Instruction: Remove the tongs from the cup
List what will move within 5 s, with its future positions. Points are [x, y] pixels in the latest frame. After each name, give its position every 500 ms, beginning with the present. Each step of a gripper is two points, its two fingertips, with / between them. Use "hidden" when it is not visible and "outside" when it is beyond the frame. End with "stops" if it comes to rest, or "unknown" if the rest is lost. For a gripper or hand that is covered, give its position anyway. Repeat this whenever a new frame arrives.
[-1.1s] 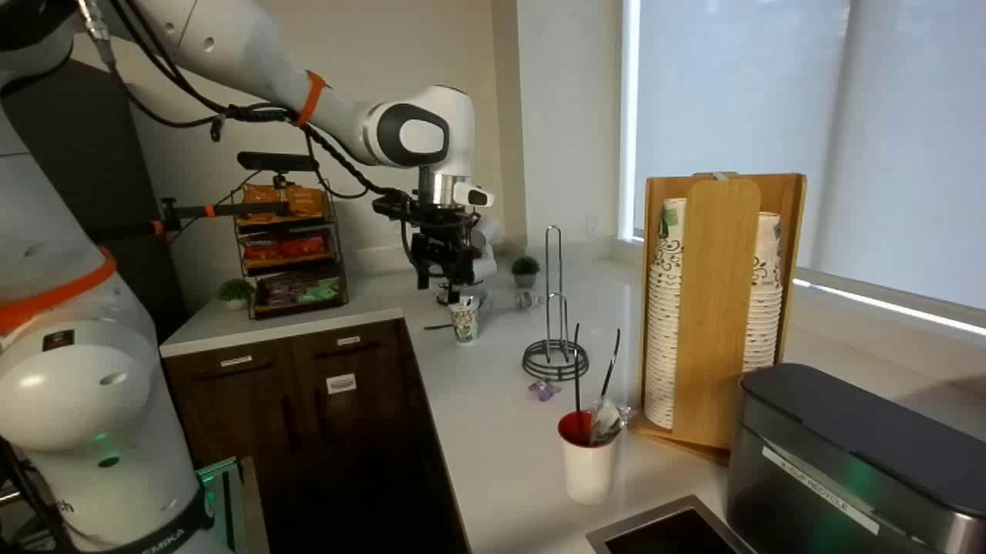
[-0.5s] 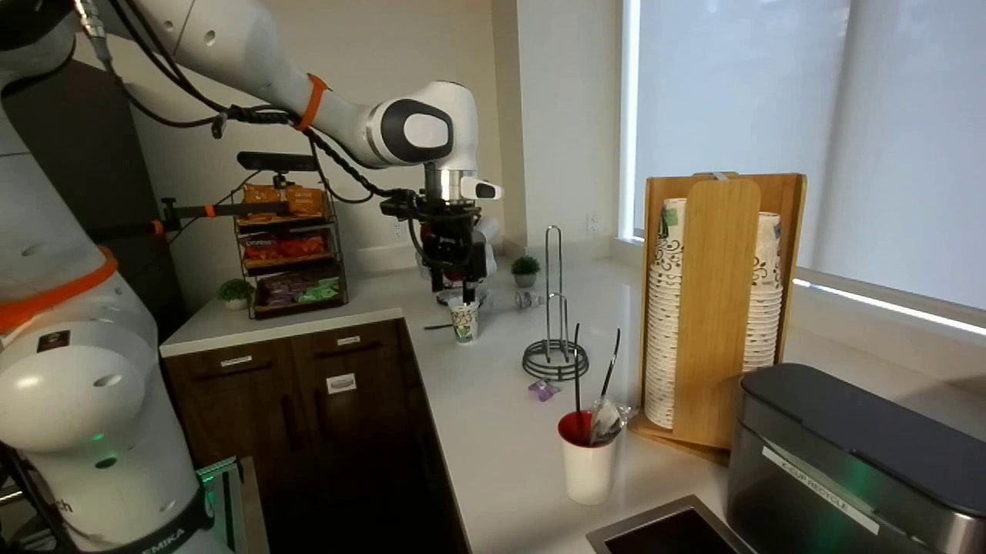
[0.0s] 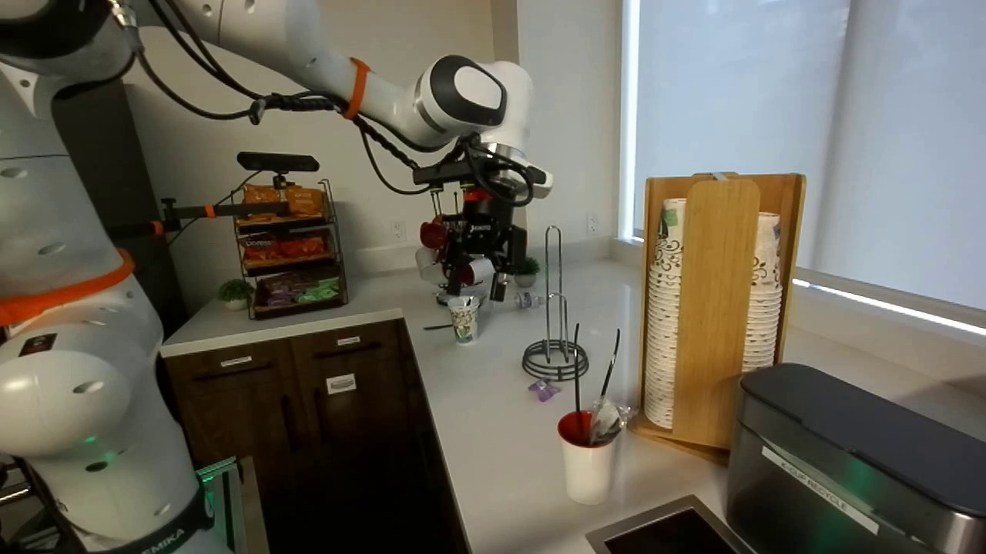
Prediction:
black tongs: [589, 402] [589, 402] [589, 402] [589, 402] [589, 402] [589, 402] [589, 402] [589, 402] [589, 402] [580, 388] [572, 374]
gripper: [496, 301]/[455, 297] [509, 298]/[465, 295] [540, 296]/[484, 294] [543, 302]/[486, 296] [580, 308]/[524, 310] [584, 326]/[528, 324] [596, 322]/[542, 322] [595, 357]/[543, 352] [600, 378]/[564, 378] [576, 377]/[570, 378] [564, 359]/[562, 359]

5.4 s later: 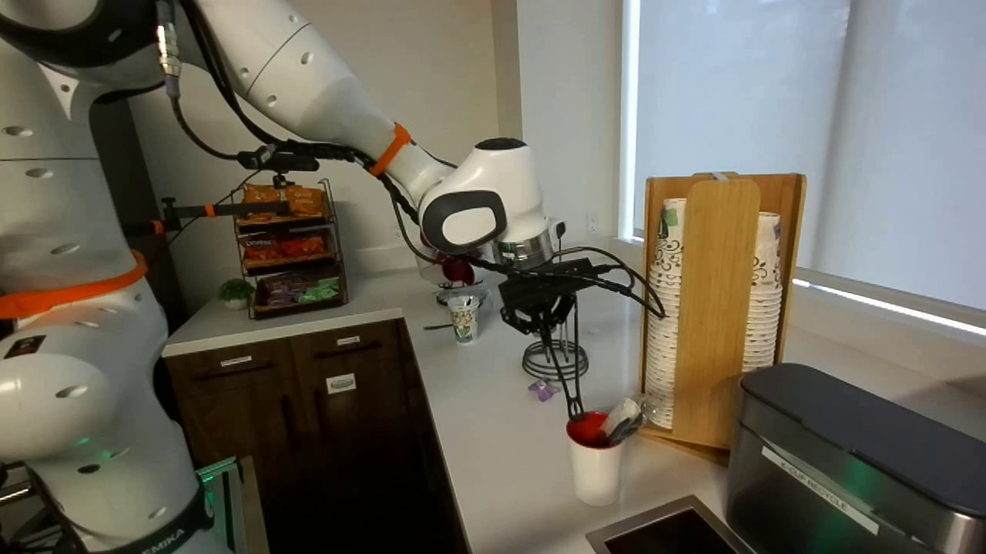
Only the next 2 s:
black tongs: [565, 363] [534, 385] [504, 421] [476, 462] [467, 466]
gripper: [548, 344]/[545, 345] [504, 366]/[502, 367] [488, 395]/[480, 396] [519, 380]/[490, 386] [554, 325]/[515, 340]

